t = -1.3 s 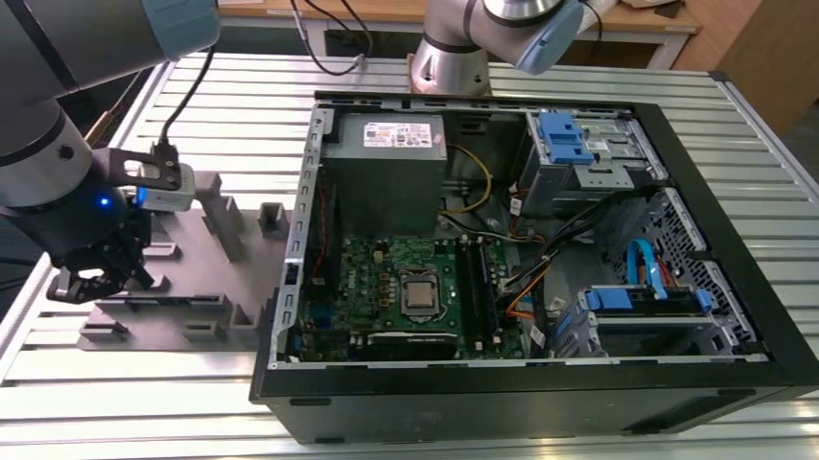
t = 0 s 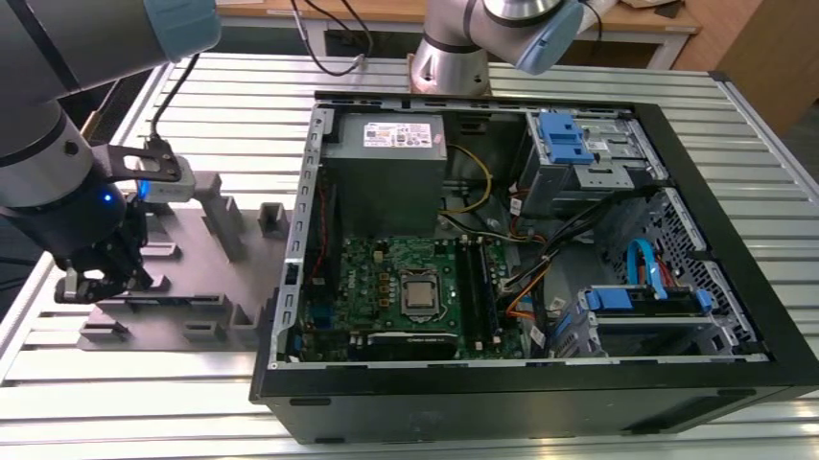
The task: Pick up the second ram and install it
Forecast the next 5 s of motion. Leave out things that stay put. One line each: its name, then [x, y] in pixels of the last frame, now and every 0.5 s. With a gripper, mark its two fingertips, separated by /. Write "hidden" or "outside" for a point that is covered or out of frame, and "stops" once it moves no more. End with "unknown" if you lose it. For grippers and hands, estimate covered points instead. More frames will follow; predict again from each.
gripper: [141, 286]/[141, 286] [143, 282]/[139, 291] [145, 285]/[141, 294] [149, 289]/[145, 298] [149, 292]/[146, 301] [151, 295]/[148, 304] [156, 297]/[153, 306] [159, 298]/[156, 306] stops

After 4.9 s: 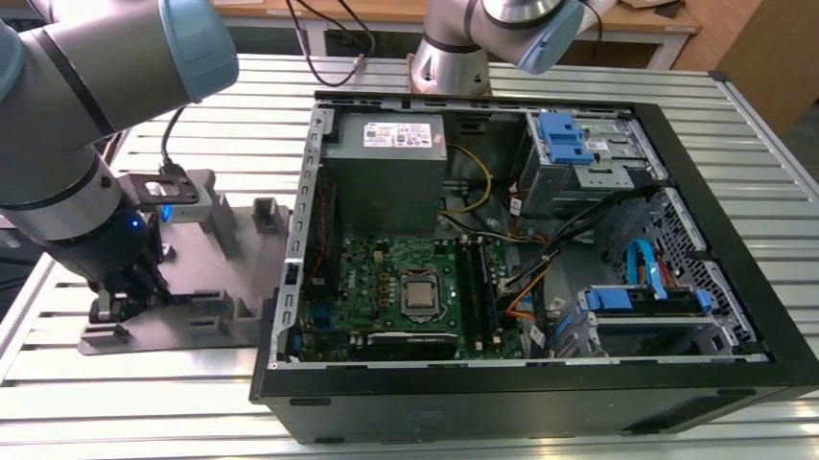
RAM stick: [160, 302] [160, 302] [160, 302] [160, 302] [158, 298] [155, 295] [153, 292] [150, 289] [147, 286] [144, 283] [141, 280]
gripper: [159, 301]/[158, 302] [159, 301]/[158, 302] [159, 301]/[158, 302] [158, 301]/[158, 301] [155, 296]/[155, 297] [152, 293]/[152, 294] [150, 291]/[150, 292] [148, 289]/[148, 290] [146, 286]/[146, 287] [143, 283]/[143, 284] [140, 280]/[140, 281]

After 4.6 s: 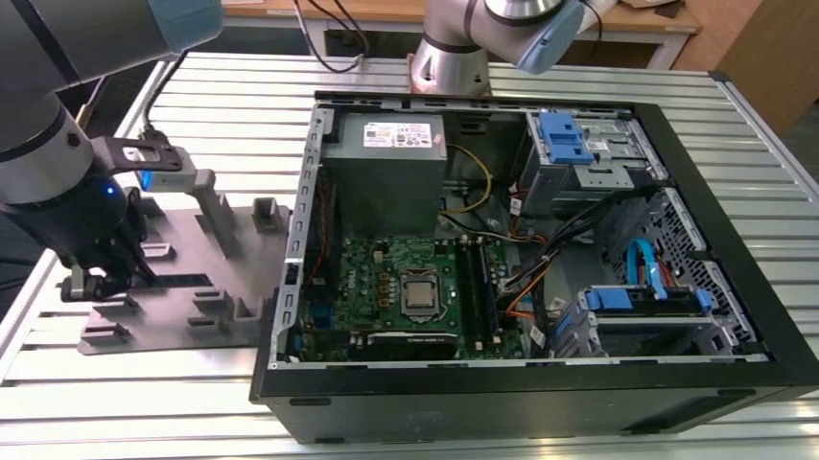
RAM stick: [143, 282] [141, 280] [138, 276] [134, 272] [131, 269] [128, 266] [125, 262] [121, 259] [118, 256] [114, 252] [110, 248]
gripper: [142, 282]/[142, 283] [140, 279]/[139, 280] [137, 276]/[137, 277] [134, 273]/[134, 274] [131, 270]/[131, 270] [128, 266]/[128, 267] [125, 263]/[125, 264] [122, 259]/[122, 260] [119, 256]/[119, 257] [115, 252]/[115, 252] [112, 248]/[112, 248]

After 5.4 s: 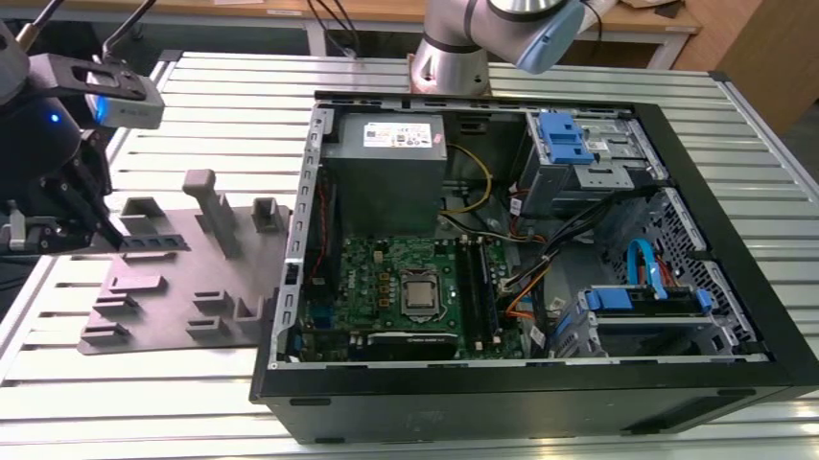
RAM stick: [108, 244] [103, 240] [98, 235] [92, 230] [87, 224] [81, 218] [76, 212] [70, 207] [63, 200] [56, 193] [49, 186]
gripper: [109, 245]/[109, 246] [105, 240]/[105, 241] [101, 235]/[101, 236] [97, 230]/[96, 231] [92, 225]/[92, 226] [86, 218]/[86, 219] [81, 212]/[80, 213] [76, 207]/[76, 208] [71, 201]/[70, 202] [64, 193]/[64, 194] [58, 186]/[57, 187]

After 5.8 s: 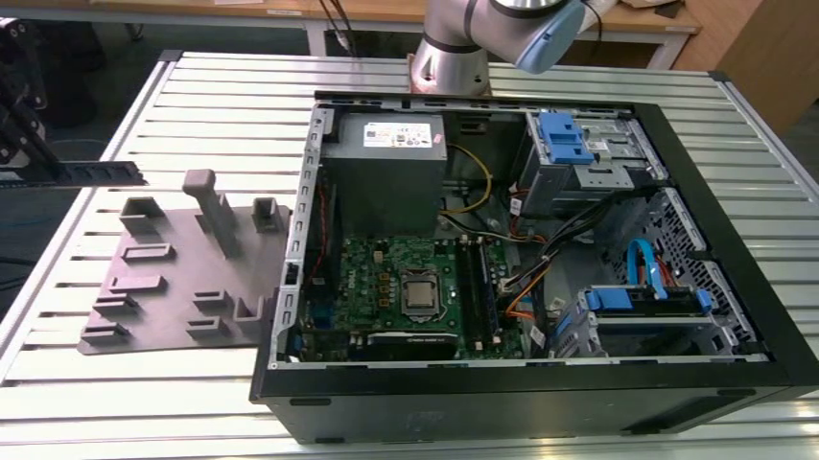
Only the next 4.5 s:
RAM stick: [37, 175] [30, 167] [23, 158] [15, 150] [6, 139] [2, 130] [3, 123] [20, 124] [41, 126] [70, 129]
gripper: [48, 174]/[47, 175] [41, 167]/[41, 168] [34, 159]/[33, 160] [26, 150]/[26, 151] [17, 139]/[16, 140] [4, 125]/[3, 126] [4, 123]/[3, 124] [23, 124]/[22, 125] [58, 127]/[57, 128] [86, 129]/[85, 130]

